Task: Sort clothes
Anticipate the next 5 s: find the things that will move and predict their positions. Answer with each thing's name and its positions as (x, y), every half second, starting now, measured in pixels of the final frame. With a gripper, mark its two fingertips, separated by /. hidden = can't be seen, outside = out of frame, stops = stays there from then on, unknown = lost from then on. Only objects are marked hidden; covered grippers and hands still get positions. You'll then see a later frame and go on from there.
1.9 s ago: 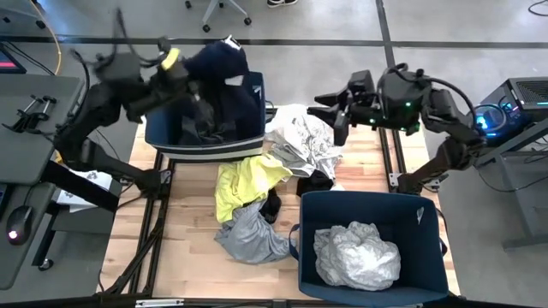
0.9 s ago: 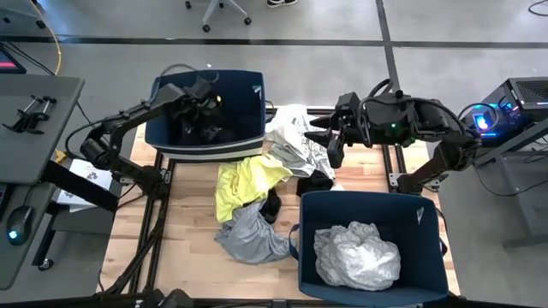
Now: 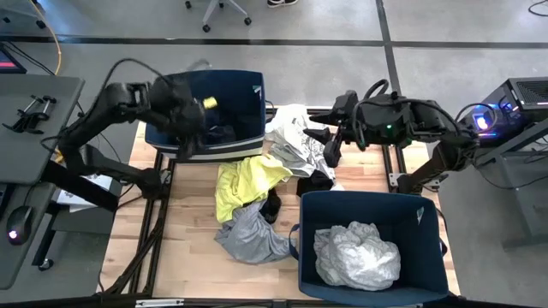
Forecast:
yellow shirt: (247, 183) (247, 183) (248, 183) (256, 180) (263, 155) (239, 157) (238, 143) (366, 129) (410, 192) (388, 223) (358, 242)
robot's left gripper: (208, 134)/(209, 148) (237, 186)/(240, 200) (248, 177)/(260, 181) (262, 176)/(262, 176) (257, 122)/(257, 122) (255, 113)/(255, 113) (226, 101)/(226, 102) (197, 86)/(198, 96) (215, 89)/(217, 99) stops
robot's right gripper: (304, 130)/(309, 120) (307, 144)/(311, 133) (329, 148)/(333, 137) (330, 146)/(333, 134) (296, 129)/(300, 112) (235, 156)/(235, 134) (234, 128)/(234, 126) (344, 95)/(343, 94) (411, 162)/(410, 161) (351, 242)/(351, 242) (354, 252)/(355, 252)

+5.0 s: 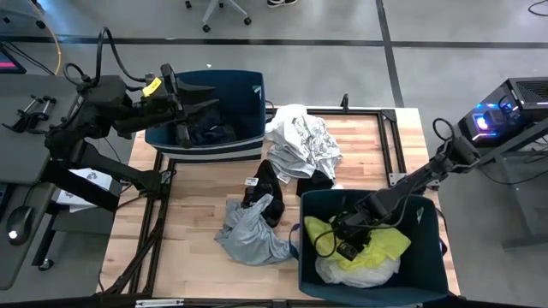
white printed shirt: (304, 139) (304, 139) (304, 139) (304, 139) (304, 139) (304, 139) (304, 139) (304, 139) (304, 141) (307, 136) (332, 105)
robot's left gripper: (216, 88)/(219, 98) (217, 92)/(220, 102) (221, 94)/(225, 103) (234, 102)/(237, 111) (222, 136)/(225, 143) (206, 192)/(209, 198) (218, 201)/(222, 206) (222, 183)/(224, 188) (220, 179)/(223, 184) (226, 171)/(228, 177) (231, 154)/(233, 161)
robot's right gripper: (354, 252)/(355, 252) (353, 259)/(360, 251) (350, 232)/(355, 227) (332, 135)/(339, 127) (296, 147)/(305, 135) (296, 161)/(304, 149) (292, 153)/(301, 143) (295, 134)/(307, 131) (298, 143)/(300, 143) (305, 117)/(306, 117) (347, 86)/(347, 86)

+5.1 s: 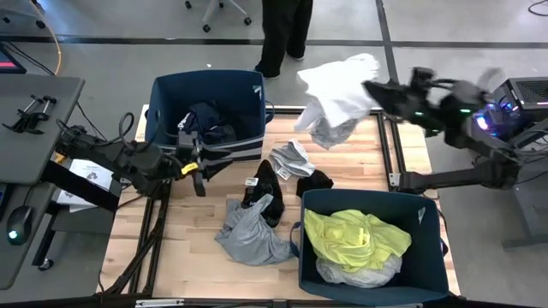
white printed shirt: (338, 98) (415, 149) (364, 226) (343, 257) (350, 260) (353, 260) (353, 260) (353, 261) (352, 255) stops
robot's left gripper: (231, 151)/(233, 158) (232, 139)/(234, 146) (231, 129)/(234, 135) (231, 113)/(235, 119) (235, 120)/(238, 126) (235, 121)/(238, 127) (235, 122)/(238, 128) (235, 123)/(239, 129) (238, 166)/(237, 174) (232, 193)/(232, 200) (253, 199)/(253, 206)
robot's right gripper: (360, 83)/(360, 83) (458, 116)/(457, 116) (378, 209)/(378, 209) (368, 235)/(368, 235) (376, 245)/(377, 245) (378, 254)/(387, 252) (368, 260)/(372, 255) (345, 258)/(345, 258) (344, 249)/(350, 245) (326, 177)/(329, 170) (322, 175)/(324, 166)

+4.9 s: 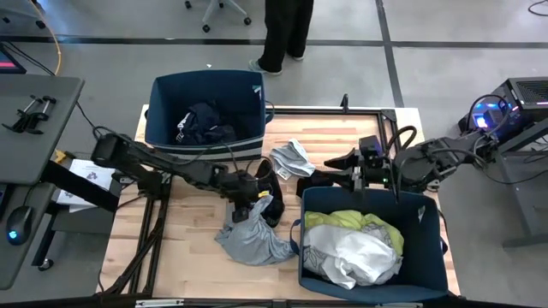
long black garment: (264, 193) (265, 193) (267, 193) (261, 166) (239, 111) (224, 119) (219, 133) (219, 139) (218, 137) stops
robot's left gripper: (253, 198)/(253, 206) (248, 186)/(249, 192) (259, 190)/(260, 192) (268, 144)/(268, 145) (217, 54)/(217, 54) (188, 47)/(188, 47) (211, 107)/(211, 107) (198, 112)/(204, 117) (211, 122)/(210, 133) (222, 129)/(222, 137) (224, 122)/(224, 123)
robot's right gripper: (322, 172)/(324, 163) (327, 193)/(327, 185) (331, 195)/(333, 186) (325, 166)/(328, 157) (321, 150)/(325, 143) stops

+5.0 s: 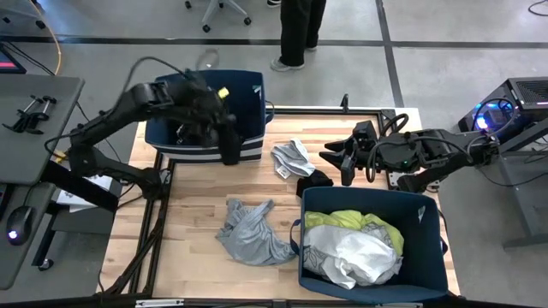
small black garment: (315, 182) (315, 182) (315, 182) (315, 182) (315, 182) (315, 182) (317, 171) (329, 131) (345, 174) (316, 168) (253, 122)
robot's left gripper: (224, 122)/(224, 123) (209, 114)/(209, 114) (215, 147)/(218, 148) (204, 105)/(207, 108) (186, 109)/(188, 114) (185, 109)/(187, 114) (185, 109)/(187, 114) (185, 108)/(187, 113) (187, 95)/(189, 99) (207, 90)/(207, 97) (235, 114)/(232, 126)
robot's right gripper: (320, 153)/(324, 146) (319, 154)/(324, 147) (319, 156)/(323, 150) (299, 149)/(305, 144) (305, 171)/(315, 166) (314, 188)/(326, 183) (318, 184)/(319, 184) (334, 121)/(335, 121) (351, 175)/(351, 174) (327, 183)/(327, 183) (261, 123)/(261, 122)

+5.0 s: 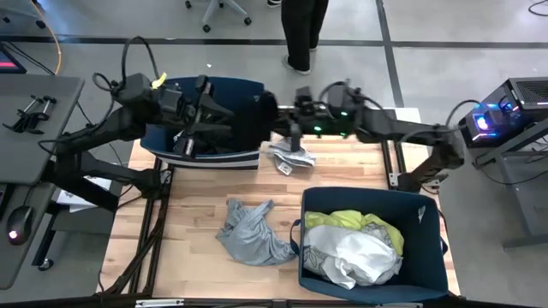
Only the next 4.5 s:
small black garment: (253, 122) (236, 130) (233, 118) (210, 133) (208, 135) (211, 135) (213, 134) stops
small light grey garment: (290, 153) (290, 153) (290, 153) (290, 153) (290, 153) (290, 153) (290, 153) (290, 153) (296, 147) (301, 141)
robot's left gripper: (235, 114)/(232, 126) (251, 116)/(249, 136) (235, 103)/(236, 105) (211, 122)/(213, 124) (214, 124)/(219, 127) (205, 95)/(209, 100) (198, 105)/(205, 110) (203, 118)/(216, 125) (201, 110)/(211, 117) (201, 105)/(212, 114)
robot's right gripper: (261, 123)/(261, 122) (243, 135)/(243, 134) (265, 123)/(264, 118) (279, 124)/(281, 118) (277, 144)/(280, 137) (281, 144)/(291, 137) (291, 154)/(302, 147) (296, 159)/(307, 152) (296, 162)/(304, 156) (303, 143)/(304, 143)

